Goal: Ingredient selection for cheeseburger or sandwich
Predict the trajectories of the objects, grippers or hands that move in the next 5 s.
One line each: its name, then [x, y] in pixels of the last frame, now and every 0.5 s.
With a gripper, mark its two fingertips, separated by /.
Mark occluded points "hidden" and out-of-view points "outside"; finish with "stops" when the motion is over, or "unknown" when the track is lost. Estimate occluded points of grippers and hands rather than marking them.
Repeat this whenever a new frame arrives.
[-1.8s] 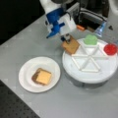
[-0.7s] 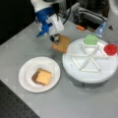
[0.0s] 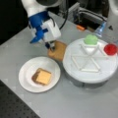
light brown bread slice: [58, 51] [47, 57] [42, 64] [42, 69] [41, 70] [41, 70] [41, 70] [41, 70] [40, 71] [40, 71] [40, 72]
gripper: [52, 51]/[53, 51] [42, 57]/[43, 57] [36, 64]/[37, 65] [37, 70]/[38, 70] [37, 71]/[38, 71] [36, 71]/[38, 71] [36, 71]/[38, 71] [36, 71]/[38, 71] [35, 71]/[36, 72] [35, 72]/[36, 72] [35, 72]/[36, 73]

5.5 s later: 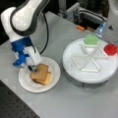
light brown bread slice: [39, 72] [39, 72] [39, 73] [40, 73] [45, 78] [46, 79] stops
gripper: [34, 73]/[36, 73] [34, 73]/[35, 73] [34, 73]/[35, 74] [35, 74]/[36, 74] [34, 73]/[37, 73] [33, 73]/[39, 73] [31, 71]/[37, 72] [28, 66]/[35, 66] [29, 55]/[38, 58] [36, 48]/[48, 53] [38, 45]/[51, 51]

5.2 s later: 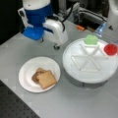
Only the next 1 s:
gripper: [43, 42]/[56, 48] [54, 40]/[68, 48] [54, 40]/[69, 47]

